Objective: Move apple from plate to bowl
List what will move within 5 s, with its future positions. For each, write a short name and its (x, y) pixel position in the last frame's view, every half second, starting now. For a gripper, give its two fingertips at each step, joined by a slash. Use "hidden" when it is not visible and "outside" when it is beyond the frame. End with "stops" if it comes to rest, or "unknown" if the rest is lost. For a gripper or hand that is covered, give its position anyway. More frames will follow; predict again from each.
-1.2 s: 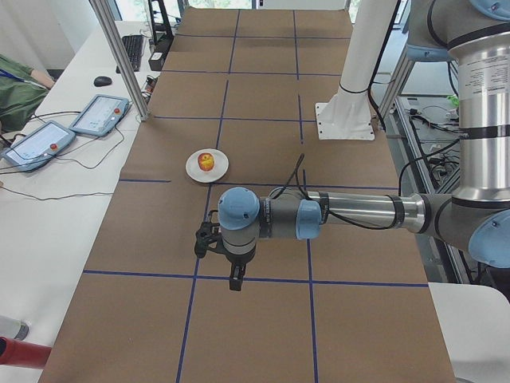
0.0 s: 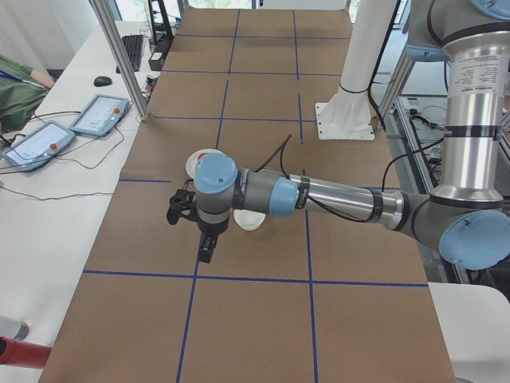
red and yellow apple: hidden (206, 162) (206, 162) (206, 162) (206, 162) (206, 162) (205, 162) (203, 161) (199, 157) (209, 171) (224, 190)
robot's left gripper: (207, 257)/(216, 229) (177, 198)/(186, 176) (190, 165)/(194, 148) (198, 164)/(200, 148) (202, 166)/(203, 151) (204, 169)/(205, 154) (208, 171)/(209, 157) (205, 169)/(206, 158) (201, 167)/(202, 154) (213, 182)/(216, 169) (231, 209)/(233, 194)

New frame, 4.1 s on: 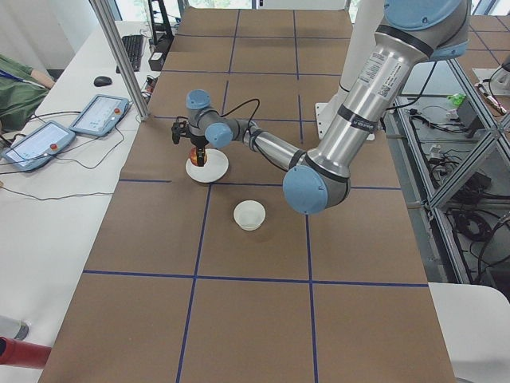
red and yellow apple: (198, 156) (212, 175) (227, 194) (241, 209) (249, 213) (252, 214) (253, 215) (254, 216) (254, 216) (254, 216) hidden
robot's left gripper: (201, 167)/(203, 154) (218, 190)/(222, 176) (233, 212)/(235, 196) (242, 219)/(243, 204) (251, 223)/(252, 208) (255, 225)/(256, 210) (254, 223)/(255, 207) (251, 224)/(253, 204) (234, 240)/(241, 219) (231, 270)/(239, 243) (240, 289)/(241, 258)

